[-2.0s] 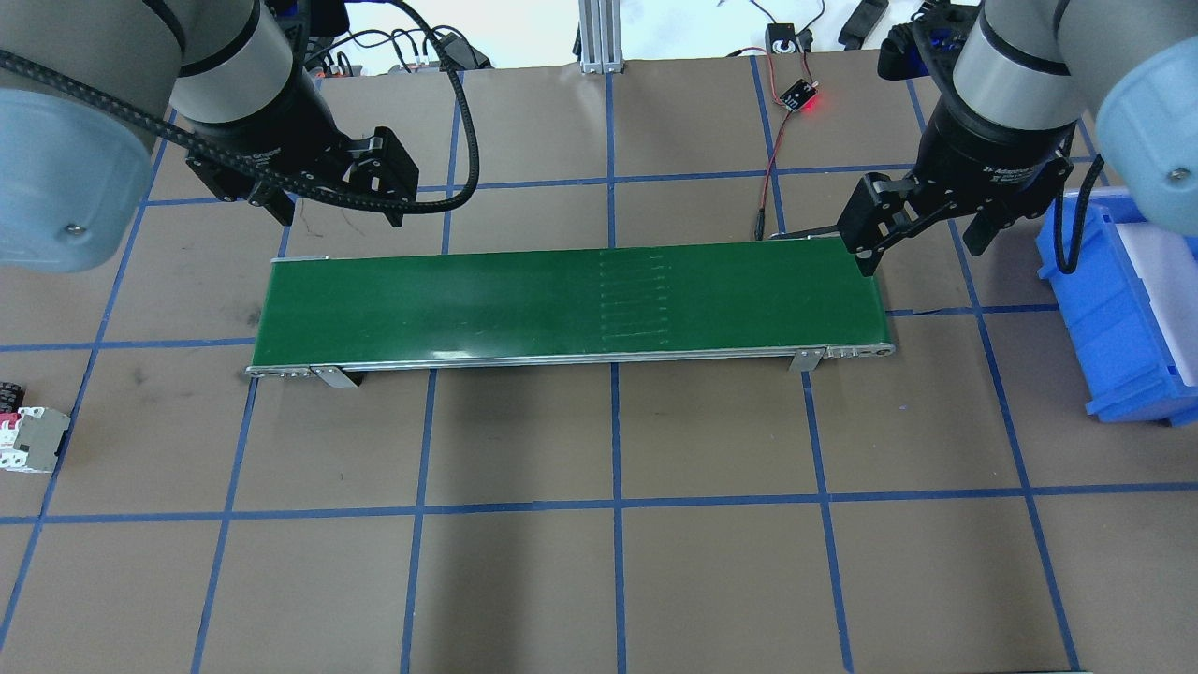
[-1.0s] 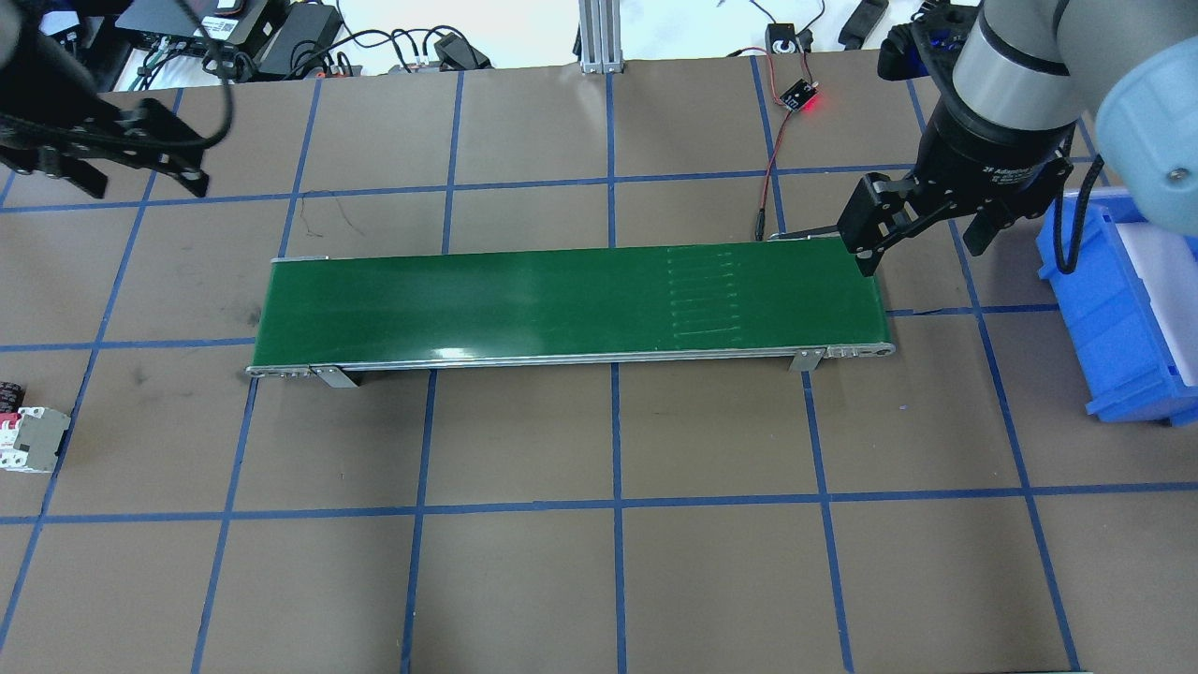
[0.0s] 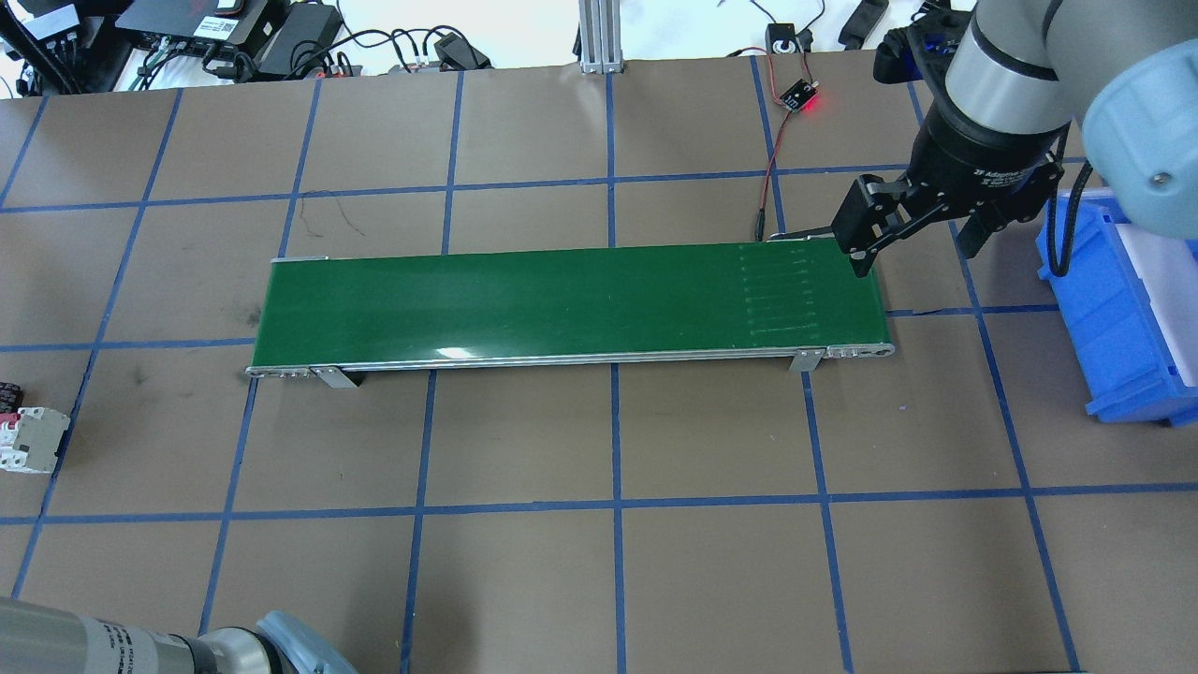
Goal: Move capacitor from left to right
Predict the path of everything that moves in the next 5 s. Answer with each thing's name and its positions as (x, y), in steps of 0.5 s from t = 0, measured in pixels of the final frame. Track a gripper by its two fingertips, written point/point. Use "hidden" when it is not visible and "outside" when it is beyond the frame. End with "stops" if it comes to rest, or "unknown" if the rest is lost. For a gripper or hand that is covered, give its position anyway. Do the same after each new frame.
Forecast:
dark cylindrical capacitor: (8, 397) (8, 397) (8, 397) (8, 397) (8, 397) (8, 397) (8, 397) hidden hidden (100, 202) (183, 243)
robot's left gripper: outside outside outside outside/(8, 375) outside/(16, 380) outside/(28, 392) (0, 407)/(23, 402) outside outside (88, 197)/(116, 193) (217, 243)/(240, 238)
robot's right gripper: (859, 267)/(958, 251) (847, 243)/(943, 229) (845, 226)/(940, 213) (844, 225)/(940, 214) (848, 229)/(944, 217) (850, 234)/(946, 221) (850, 235)/(946, 222) (846, 228)/(943, 222) (825, 254)/(921, 253) (801, 266)/(891, 261) (765, 253)/(847, 253)

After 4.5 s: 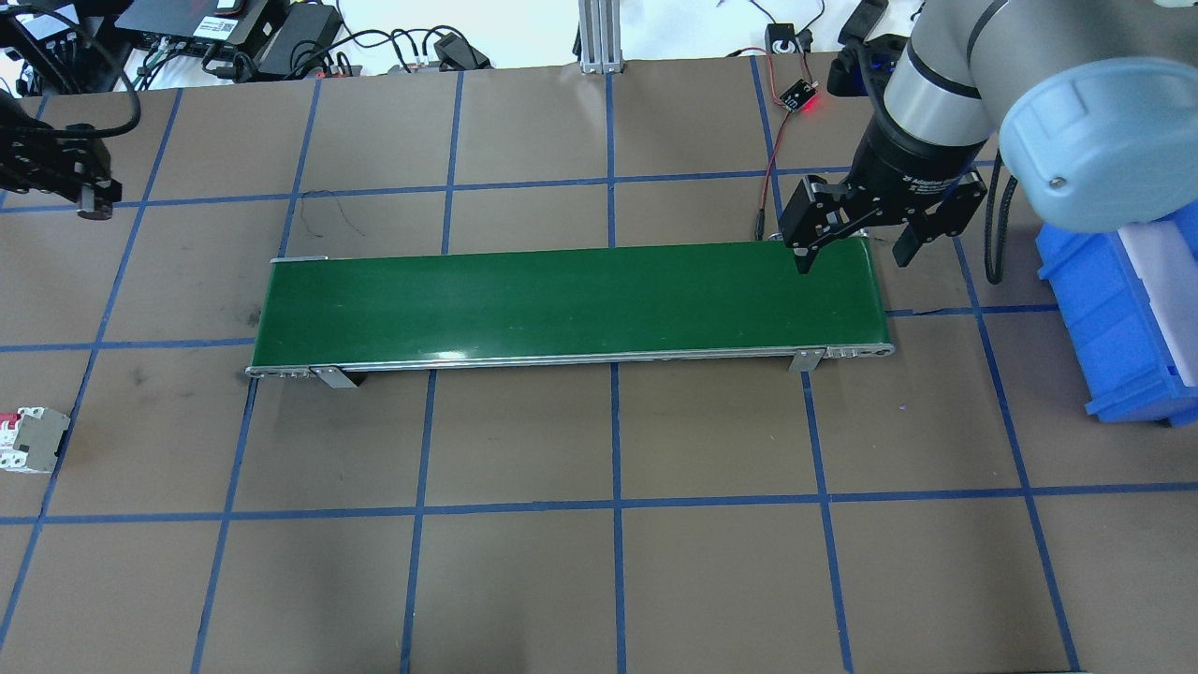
dark cylindrical capacitor: (95, 200) (178, 241) (261, 281) (294, 295) (312, 301) (333, 303) (376, 303) (410, 299) (446, 298) (486, 296) (524, 294)
robot's left gripper: (80, 199)/(108, 194) (211, 239)/(235, 234) (271, 284)/(293, 282) (287, 301)/(309, 299) (304, 304)/(326, 302) (287, 302)/(344, 296) (301, 319)/(369, 309) (322, 263)/(402, 249) (336, 212)/(426, 198) (330, 201)/(422, 186) (327, 201)/(420, 186)
robot's right gripper: (804, 267)/(895, 261) (767, 254)/(849, 254) (750, 244)/(824, 244) (742, 240)/(812, 240) (739, 239)/(808, 239) (740, 244)/(807, 241) (738, 260)/(806, 258) (726, 269)/(792, 270) (726, 276)/(791, 277) (729, 291)/(795, 292) (728, 291)/(795, 293)

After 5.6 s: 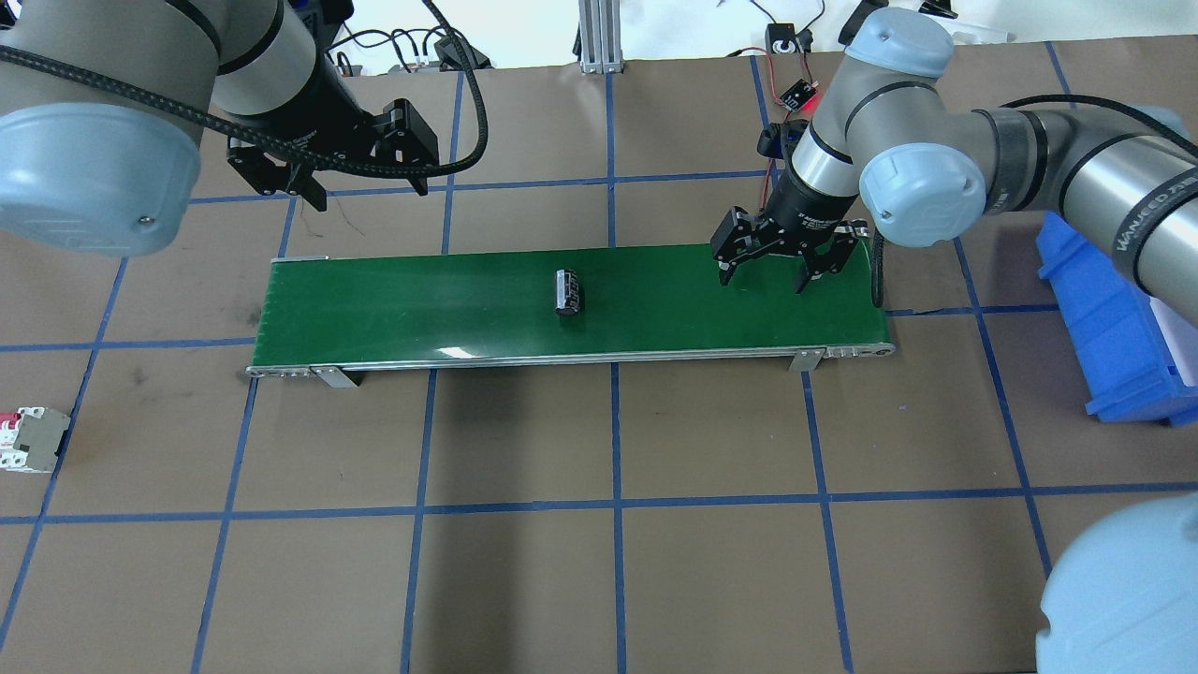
dark cylindrical capacitor: (567, 292) (599, 290) (637, 288) (677, 287) (715, 286) (751, 285) (782, 284) (850, 267) (1026, 219) (1101, 236) (1151, 269)
robot's right gripper: (725, 281)/(792, 289) (725, 271)/(792, 280) (724, 270)/(791, 279) (724, 273)/(791, 282) (724, 274)/(790, 283) (724, 280)/(790, 288) (761, 287)/(786, 288) (807, 267)/(831, 264) (981, 213)/(1009, 205) outside (1153, 271)/(1180, 268)

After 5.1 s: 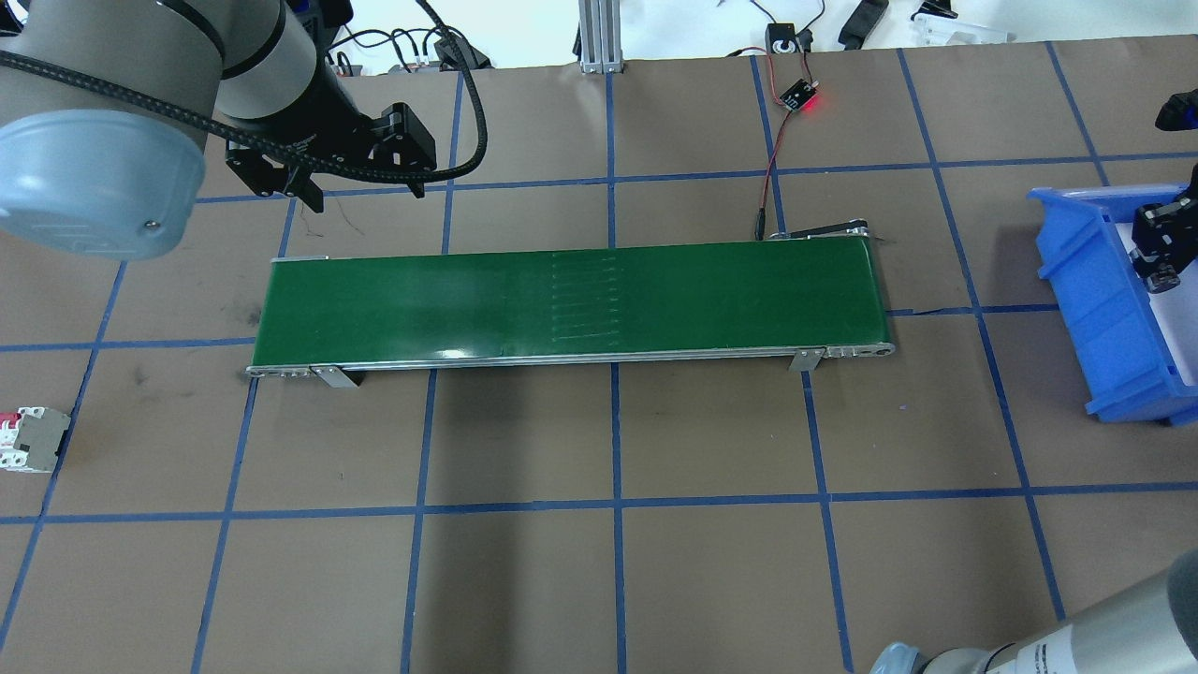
dark cylindrical capacitor: (1161, 275) (1194, 281) (1194, 283) (1192, 286) (1180, 287) (1168, 288) (1152, 287) stops
robot's right gripper: (1146, 273)/(1173, 270) (1188, 279)/outside (1194, 292)/outside (1188, 281)/outside (1156, 279)/(1181, 276) (1147, 287)/(1171, 283) (1147, 288)/(1174, 284) outside (1183, 222)/outside (936, 200)/(1033, 188) (820, 228)/(918, 219)

